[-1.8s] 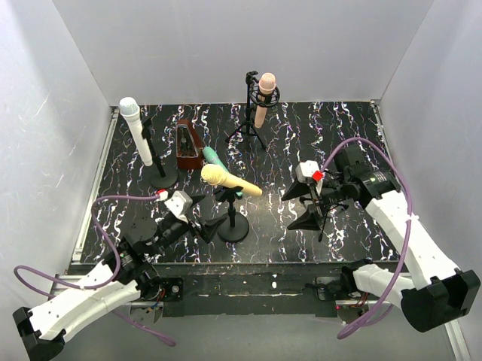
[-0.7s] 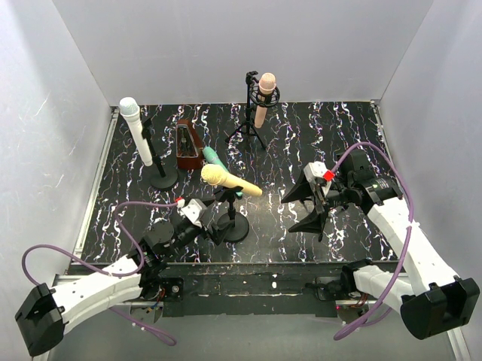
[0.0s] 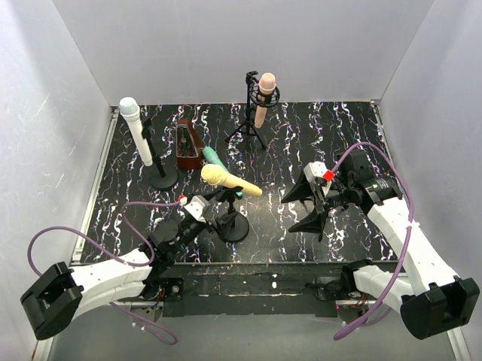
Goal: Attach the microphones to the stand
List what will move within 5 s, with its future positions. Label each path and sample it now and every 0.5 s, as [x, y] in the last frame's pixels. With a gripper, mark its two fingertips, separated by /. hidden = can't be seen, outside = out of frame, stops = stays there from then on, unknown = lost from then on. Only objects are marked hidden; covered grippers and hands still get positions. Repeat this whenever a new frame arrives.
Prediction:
yellow microphone: [228, 180] [227, 177] [202, 171] [178, 163] [161, 162] stops
black round-base microphone stand: [232, 217] [231, 216] [212, 208] [188, 203] [179, 202] stops
robot's left gripper: [216, 192]/[237, 211] [230, 193]/[237, 199] [219, 191]/[221, 192] [179, 180]/[181, 180] [172, 179]/[178, 180] [155, 184]/[183, 182] [157, 197]/[183, 195] [161, 201]/[187, 199] [179, 207]/[199, 211] [203, 215]/[214, 230] [232, 200]/[241, 219]
robot's right gripper: [288, 229]/[281, 202] [288, 228]/[281, 202] [288, 228]/[281, 202] [288, 228]/[281, 201] [288, 229]/[281, 203] [289, 229]/[282, 202] [289, 228]/[282, 201] [289, 228]/[282, 201] [290, 229]/[283, 202] [299, 224]/[292, 192] [318, 207]/[327, 179]

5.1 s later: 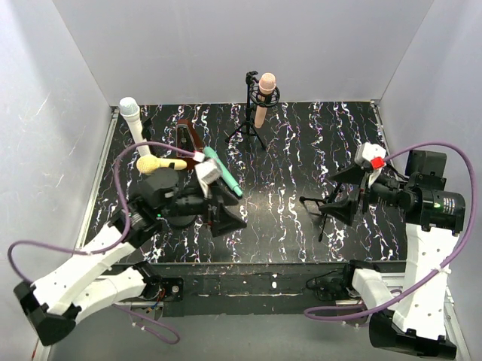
black tripod stand with clip: [329, 202] [329, 202] [329, 202] [329, 202] [329, 202] [329, 202] [329, 202] [329, 201] [328, 199] [317, 194] [288, 185]
robot's left gripper: [238, 203]/[247, 223] [253, 196]/[265, 220] [244, 196]/[257, 219] [232, 184]/[249, 203] [233, 185]/[249, 204] [233, 185]/[249, 204] [233, 185]/[249, 204] [233, 185]/[249, 204] [233, 184]/[249, 204] [233, 185]/[248, 205] [232, 188]/[248, 206]
robot's right gripper: [318, 206]/[328, 178] [331, 179]/[349, 162] [339, 168]/[358, 161] [342, 166]/[359, 162] [344, 164]/[361, 164] [346, 160]/[361, 164] [356, 158]/[373, 168] [356, 156]/[359, 170] [348, 161]/[348, 165] [329, 151]/[328, 155] [292, 140]/[292, 143]

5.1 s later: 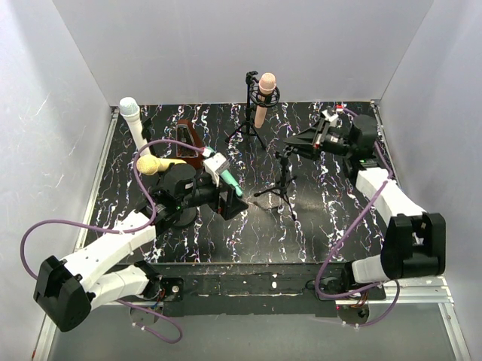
green microphone: [222, 171] [222, 171] [222, 171] [222, 171] [222, 171] [222, 171] [222, 171] [222, 171] [225, 174] [236, 191] [243, 174]
black tripod stand with clip: [282, 183] [277, 179] [281, 176] [284, 173] stops
robot's left gripper: [231, 188]/[248, 205] [232, 192]/[250, 207] [234, 195]/[253, 210] [236, 200]/[256, 214] [232, 194]/[257, 202] [229, 193]/[255, 196] [224, 187]/[249, 184] [219, 182]/[235, 178] [225, 185]/[232, 183] [230, 205]/[238, 206] [228, 195]/[236, 199]
robot's right gripper: [285, 141]/[285, 144] [279, 141]/[279, 146] [287, 138]/[287, 150] [305, 139]/[304, 152] [316, 152]/[316, 162] [315, 176]/[319, 178] [317, 191]/[323, 188] [322, 190]/[328, 187] [325, 189]/[330, 187] [325, 192]/[332, 187] [336, 177]/[348, 159]

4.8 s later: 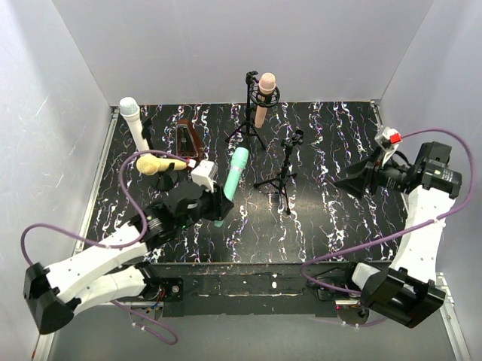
green microphone: [232, 184] [265, 153] [299, 137] [316, 135] [330, 141] [331, 135] [325, 104] [319, 98] [312, 100] [307, 102] [308, 103]
robot's left gripper: [224, 201]/[232, 203] [248, 170]/[255, 176] [285, 157]/[291, 164] [301, 154]/[307, 161] [315, 161]/[321, 168] [296, 152]/[316, 171] [252, 176]/[275, 193] [248, 187]/[271, 203] [246, 190]/[269, 205] stops
robot's right gripper: [334, 181]/[343, 168] [332, 175]/[341, 157] [323, 174]/[325, 152] [314, 159]/[319, 142] [312, 141]/[319, 138] [313, 136]/[317, 133] [313, 98]/[320, 94] [306, 93]/[314, 89] [296, 103]/[304, 97] [292, 108]/[299, 101] [292, 110]/[299, 104]

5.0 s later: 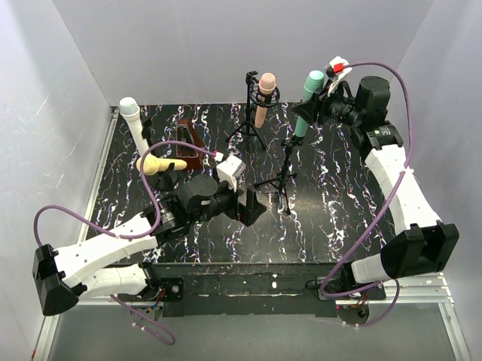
green microphone: [308, 103] [307, 101] [307, 100] [308, 100] [308, 100] [308, 100] [308, 100] [308, 100] [306, 100] [304, 99] [258, 82]
black tripod stand with clip: [284, 173] [284, 173] [284, 173] [284, 173] [284, 173] [284, 173] [284, 173] [284, 173] [283, 173] [281, 172] [244, 157]
robot's left gripper: [243, 192]/[266, 207] [243, 192]/[265, 207] [243, 193]/[265, 207] [242, 194]/[263, 209] [241, 196]/[262, 210] [242, 187]/[260, 202] [241, 181]/[260, 197] [253, 166]/[274, 185] [274, 159]/[288, 178] [291, 154]/[292, 156] [245, 132]/[247, 134]
robot's right gripper: [292, 110]/[299, 104] [293, 109]/[301, 104] [289, 132]/[302, 126] [309, 145]/[324, 134] [326, 180]/[348, 166] [342, 173]/[367, 171] [348, 174]/[376, 174] [323, 206]/[342, 189] [319, 206]/[333, 188] stops

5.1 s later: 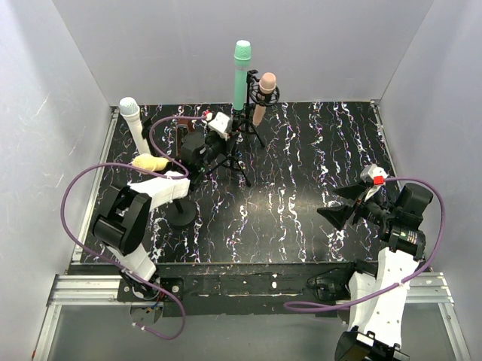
yellow microphone: [154, 163] [150, 165] [145, 169] [148, 166] [153, 164] [155, 165] [157, 165] stops
green microphone: [241, 75] [227, 78] [226, 79] [230, 83] [228, 86] stops
black tripod stand with clip: [231, 152] [229, 153] [229, 154] [233, 159] [234, 161] stops
robot's left gripper: [237, 131]/[239, 132] [231, 133]/[236, 136] [228, 133]/[242, 142] [234, 140]/[248, 153] [236, 144]/[250, 157] [233, 149]/[249, 161] [231, 156]/[251, 170] [232, 167]/[253, 181] [239, 173]/[257, 193] [244, 195]/[257, 223] [236, 217]/[248, 244]
robot's right gripper: [318, 207]/[332, 189] [318, 207]/[332, 189] [318, 208]/[332, 190] [318, 208]/[331, 189] [317, 208]/[331, 190] [317, 208]/[331, 190] [317, 209]/[331, 190] [317, 210]/[331, 190] [318, 208]/[333, 189] [329, 198]/[351, 185] [344, 188]/[371, 189]

